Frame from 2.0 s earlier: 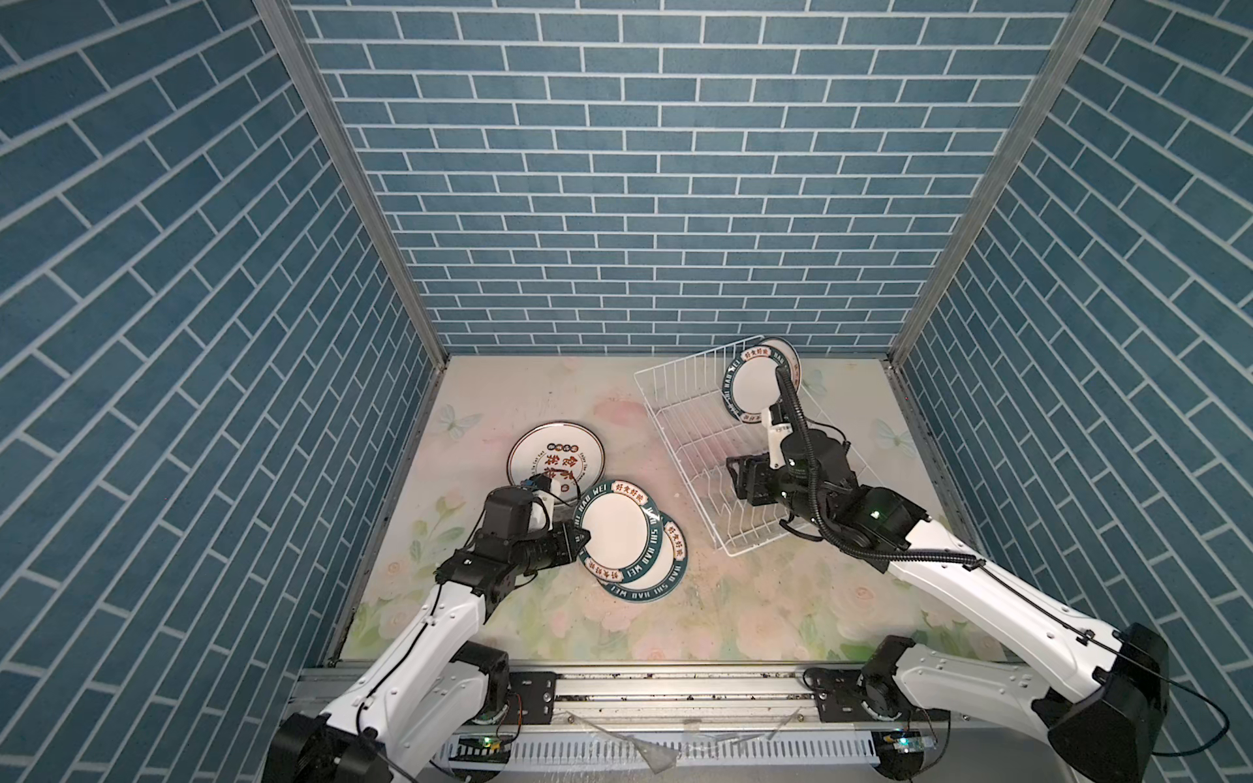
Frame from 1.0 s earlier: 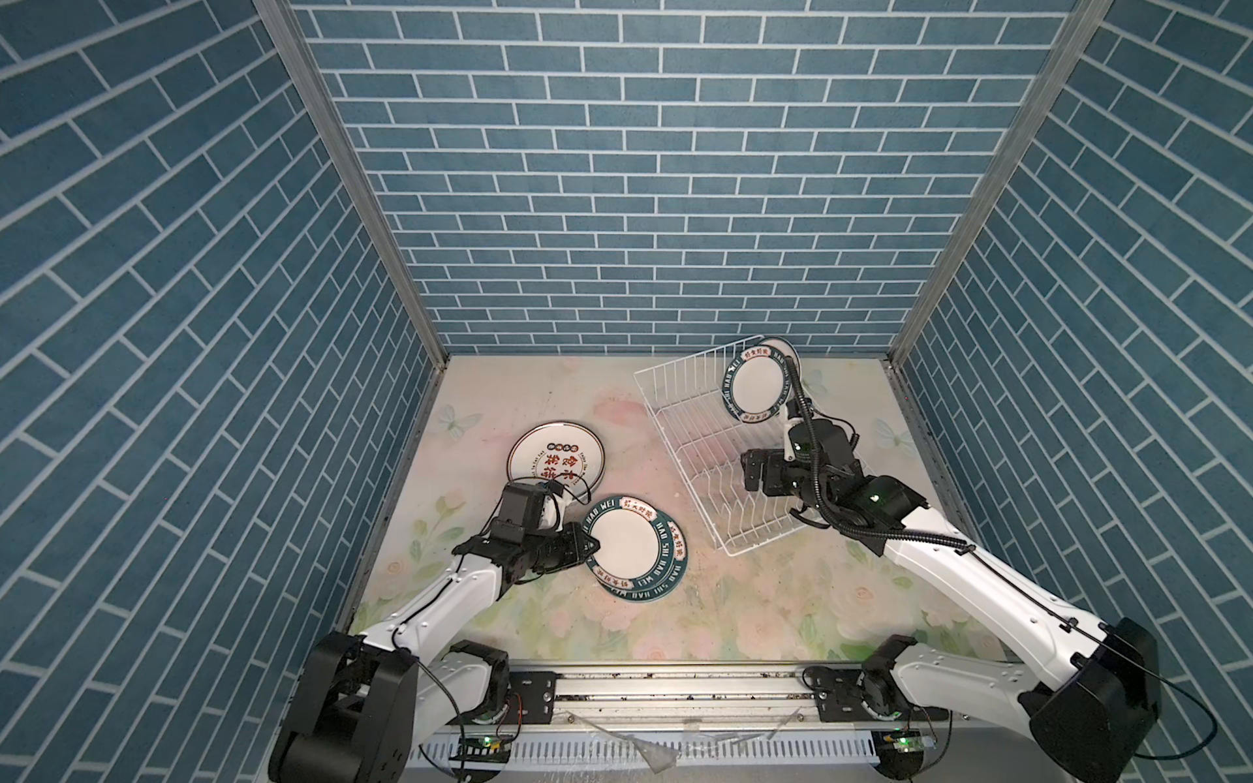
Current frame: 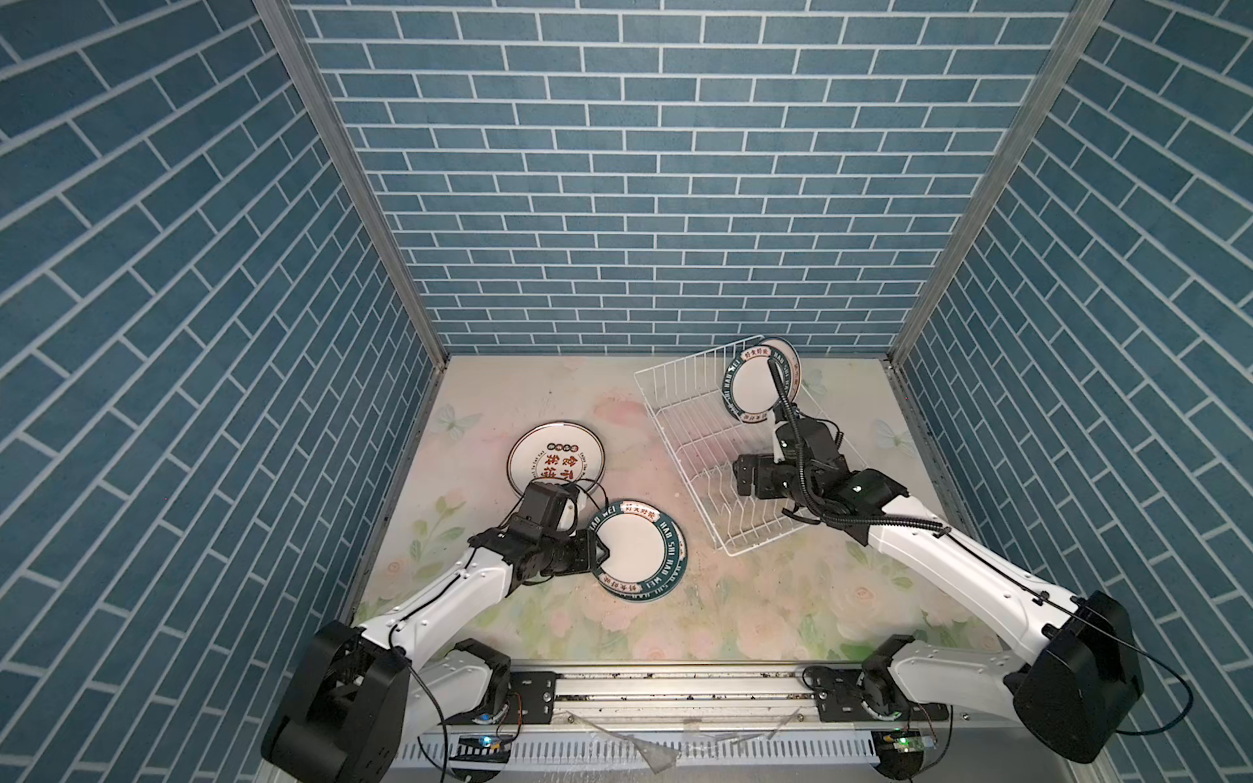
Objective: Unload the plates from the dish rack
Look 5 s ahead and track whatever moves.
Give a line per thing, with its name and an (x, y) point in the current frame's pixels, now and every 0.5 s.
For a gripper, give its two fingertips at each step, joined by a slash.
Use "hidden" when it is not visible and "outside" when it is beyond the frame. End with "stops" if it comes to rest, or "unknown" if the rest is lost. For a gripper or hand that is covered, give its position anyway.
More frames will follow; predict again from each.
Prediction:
robot's left gripper: (592, 557)/(609, 554) (589, 555)/(610, 554) (566, 546)/(604, 548) (559, 504)/(609, 504) stops
robot's right gripper: (736, 466)/(784, 464) (735, 467)/(782, 465) (740, 463)/(789, 461) (765, 399)/(814, 403) (755, 373)/(796, 375) (752, 379)/(790, 380) (755, 377)/(792, 378) (756, 379)/(792, 379) (762, 374)/(784, 374) (755, 381)/(770, 380) (757, 388)/(764, 388)

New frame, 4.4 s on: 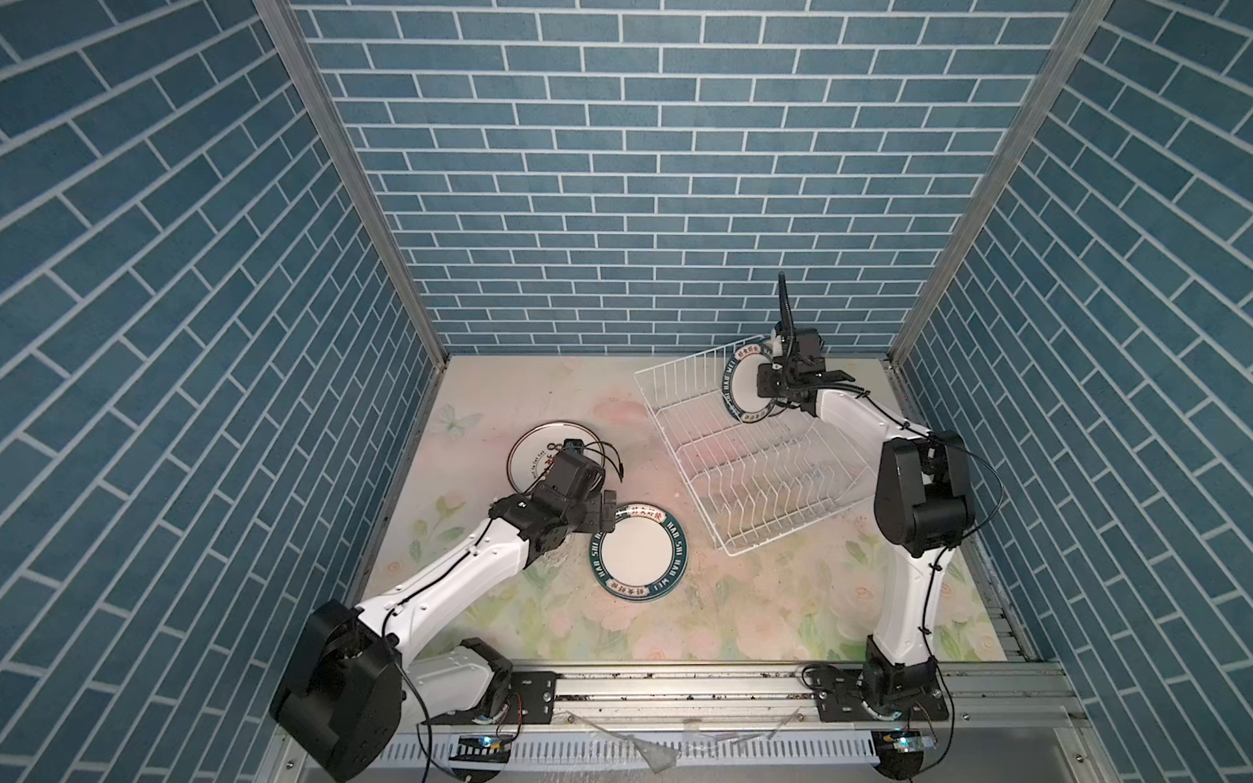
green-rimmed white plate: (752, 384) (750, 383) (748, 382) (748, 381) (756, 378) (760, 397) (717, 431) (687, 453) (661, 471) (643, 476) (632, 478)
robot's left gripper: (560, 502)/(610, 505) (560, 503)/(610, 505) (562, 505)/(611, 508) (562, 499)/(612, 500) (554, 496)/(604, 493) (541, 500)/(592, 495) (564, 495)/(613, 497) (593, 502)/(635, 504) (595, 499)/(630, 497) stops
robot's right gripper: (757, 377)/(774, 377) (756, 387)/(765, 387) (757, 388)/(761, 387) (759, 386)/(763, 385) (772, 368)/(777, 367) (773, 412)/(777, 412) (731, 444)/(734, 444) (700, 468)/(703, 469) (677, 480)/(680, 481) (659, 483)/(661, 484) (648, 486)/(649, 487)

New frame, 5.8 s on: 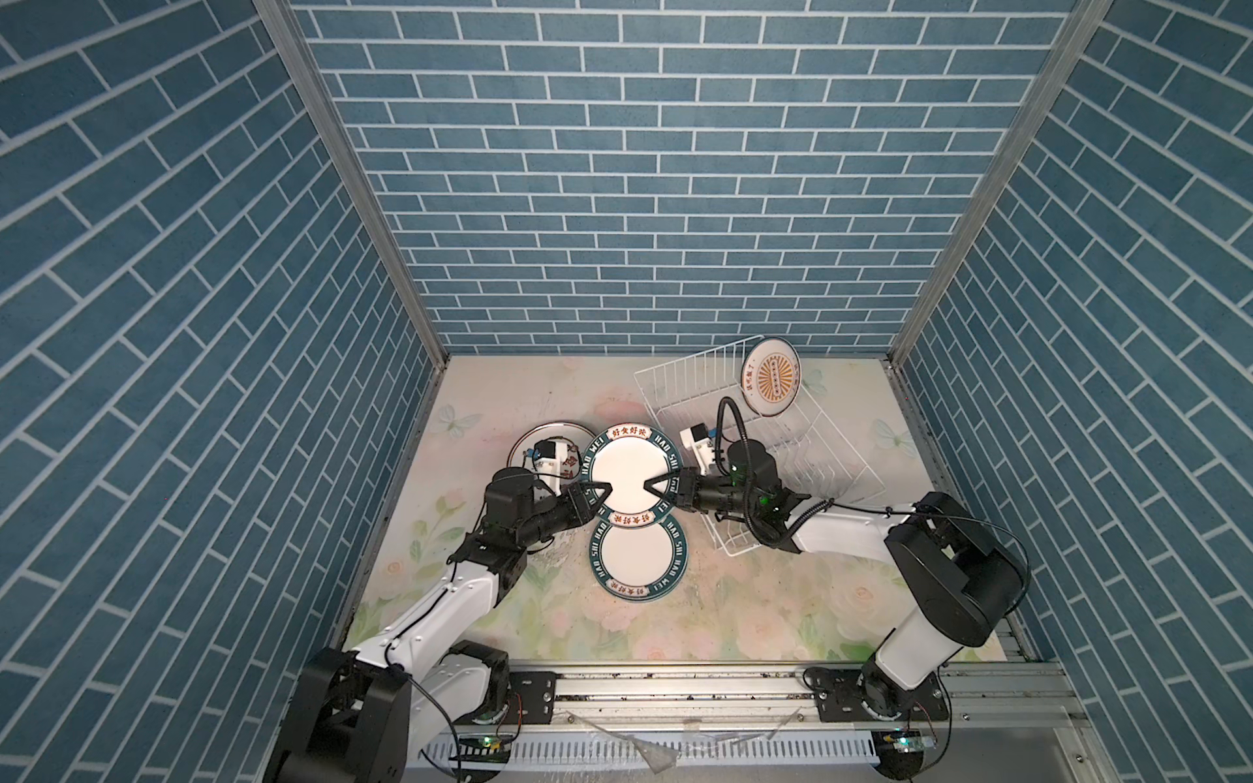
green-rimmed white plate: (630, 474) (632, 470) (621, 485) (607, 504) (610, 521) (617, 532) (623, 544) (624, 550) (628, 551) (634, 550) (638, 550)
robot's left gripper: (606, 490)/(611, 488) (608, 483)/(610, 483) (590, 491)/(592, 490) (580, 516)/(583, 515) (588, 535)/(591, 534) (589, 546)/(591, 544) (598, 552)/(601, 550) (591, 565)/(601, 559) (590, 568)/(608, 561) (586, 563)/(612, 558) (588, 560)/(620, 556)
robot's right gripper: (644, 486)/(648, 488) (638, 486)/(648, 490) (659, 469)/(684, 470) (716, 465)/(762, 464) (742, 461)/(793, 462) (743, 461)/(793, 463) stops

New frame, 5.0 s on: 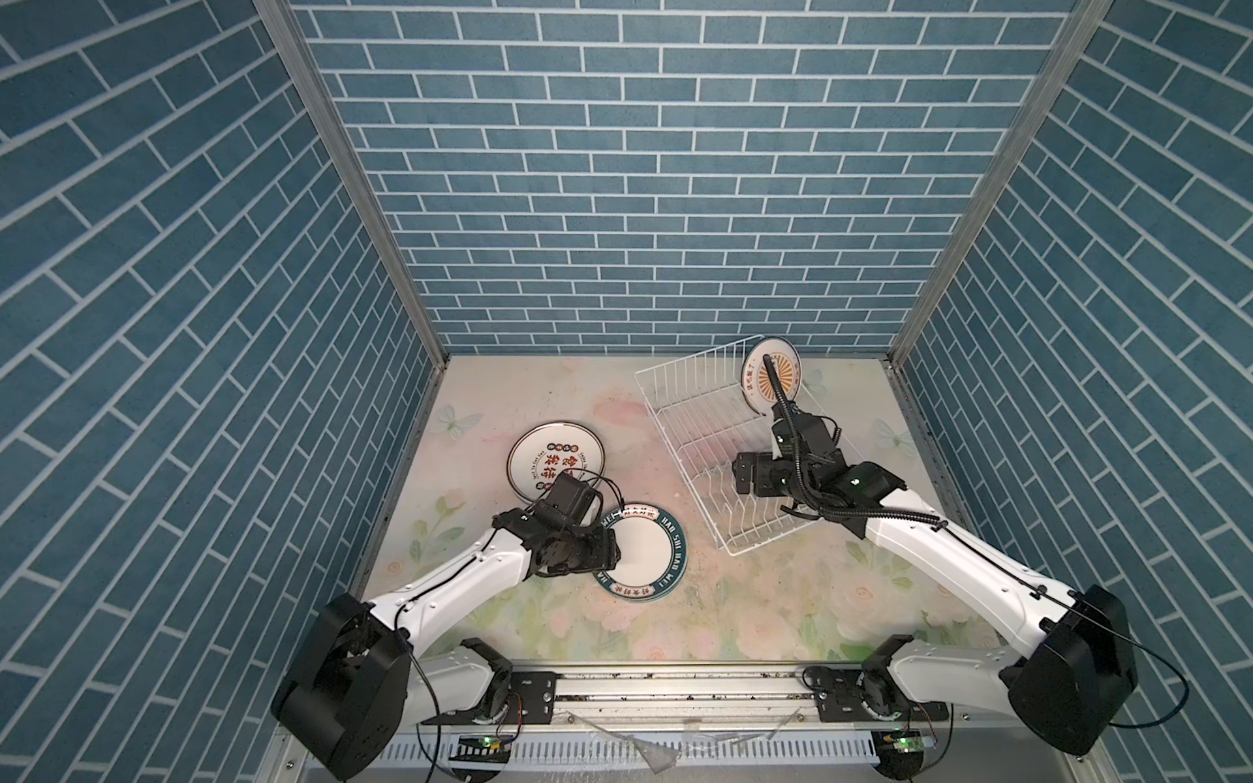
robot's left gripper: (588, 560)/(620, 556) (575, 539)/(623, 538) (581, 500)/(630, 502) (579, 471)/(629, 470) (571, 480)/(621, 478) (574, 482)/(623, 481) (575, 482)/(625, 482) (575, 483)/(624, 483) (569, 478)/(619, 476) stops
robot's right gripper: (735, 466)/(784, 465) (747, 460)/(797, 459) (768, 412)/(817, 410) (773, 374)/(817, 372) (769, 369)/(803, 368) (768, 370)/(796, 369) (763, 369)/(786, 368) (767, 369)/(782, 369) (769, 376)/(779, 375) (776, 378)/(779, 377) (784, 378)/(788, 377)

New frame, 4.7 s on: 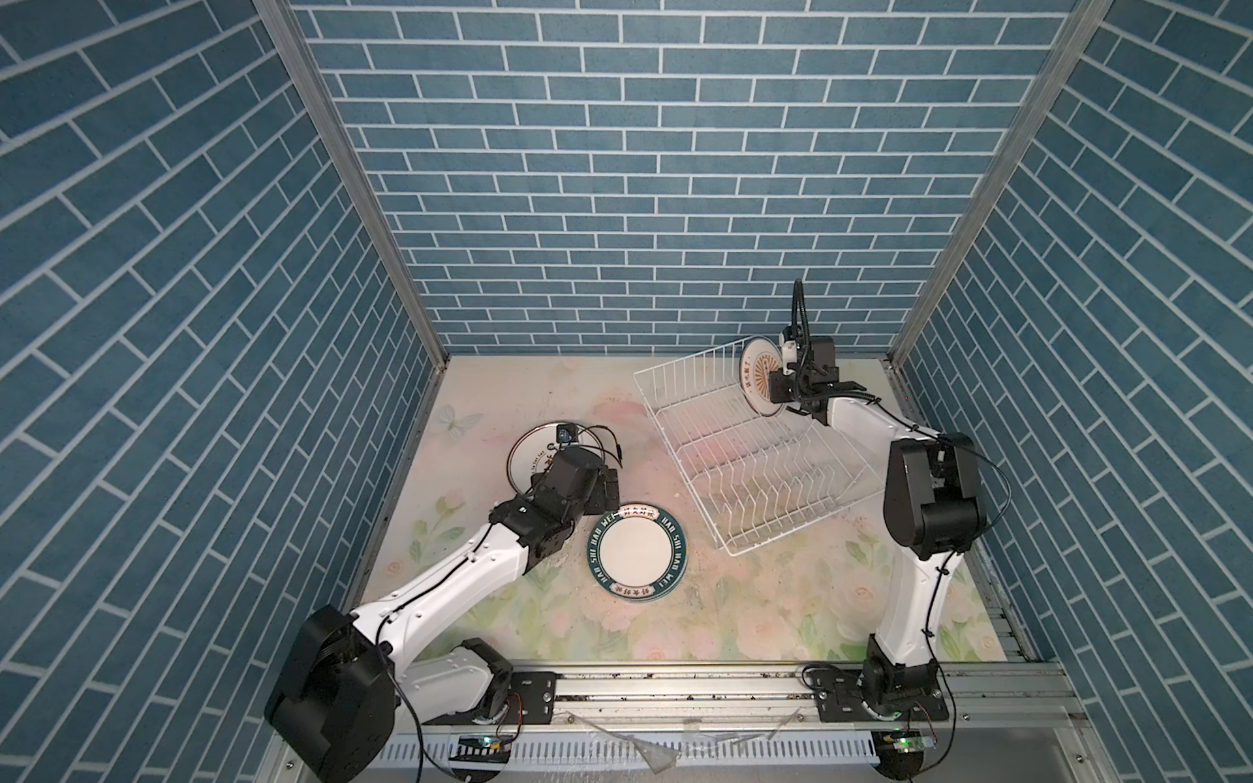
orange sunburst plate: (762, 376) (778, 358) (794, 353) (783, 374) (744, 405) (701, 437) (664, 464) (653, 464) stops
robot's left gripper: (560, 479)/(611, 476) (561, 479)/(611, 477) (564, 481)/(614, 479) (576, 478)/(625, 480) (587, 484)/(634, 488) (599, 481)/(643, 485) (603, 485)/(637, 481) (607, 479)/(633, 474) (611, 476)/(624, 472) (615, 472)/(621, 470) (618, 468)/(620, 467)
robot's right gripper: (775, 378)/(779, 378) (793, 364)/(797, 363) (810, 362)/(814, 362) (799, 396)/(802, 397) (761, 418)/(763, 420) (717, 456)/(718, 457) (685, 471)/(687, 472) (669, 472)/(670, 473) (663, 471)/(664, 472) (659, 465)/(663, 468) (653, 466)/(665, 472)

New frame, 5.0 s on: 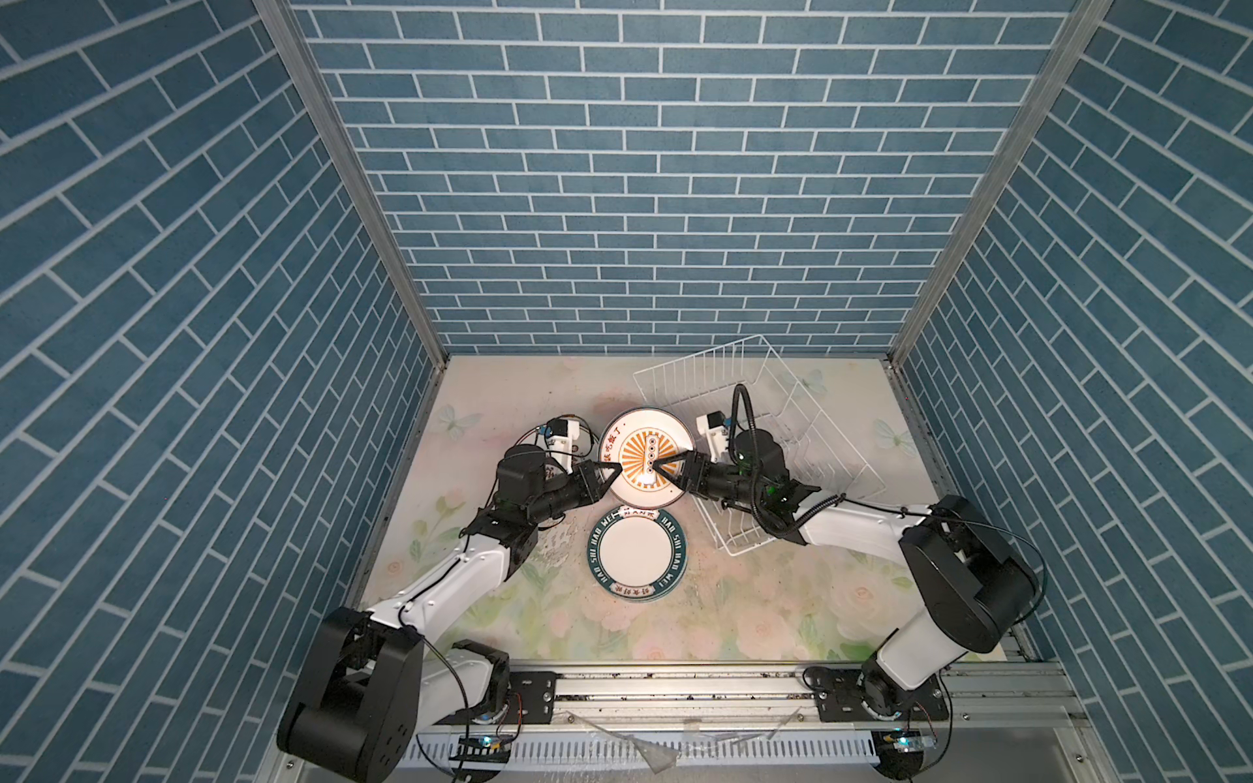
orange sunburst plate: (646, 458) (626, 464) (595, 476) (593, 512) (594, 540) (602, 552) (617, 552) (621, 554) (625, 553) (631, 552) (637, 550)
robot's left gripper: (618, 468)/(620, 467) (598, 475)/(600, 474) (567, 486)/(570, 484) (557, 524)/(560, 522) (566, 547)/(569, 546) (573, 560)/(576, 558) (590, 561)/(593, 559) (590, 567)/(596, 563) (588, 574)/(596, 568) (589, 572)/(601, 566) (589, 567)/(610, 556)
robot's right gripper: (653, 466)/(665, 472) (678, 455)/(708, 458) (766, 439)/(822, 437) (799, 444)/(856, 439) (788, 457)/(843, 449) (780, 459)/(834, 451) stops

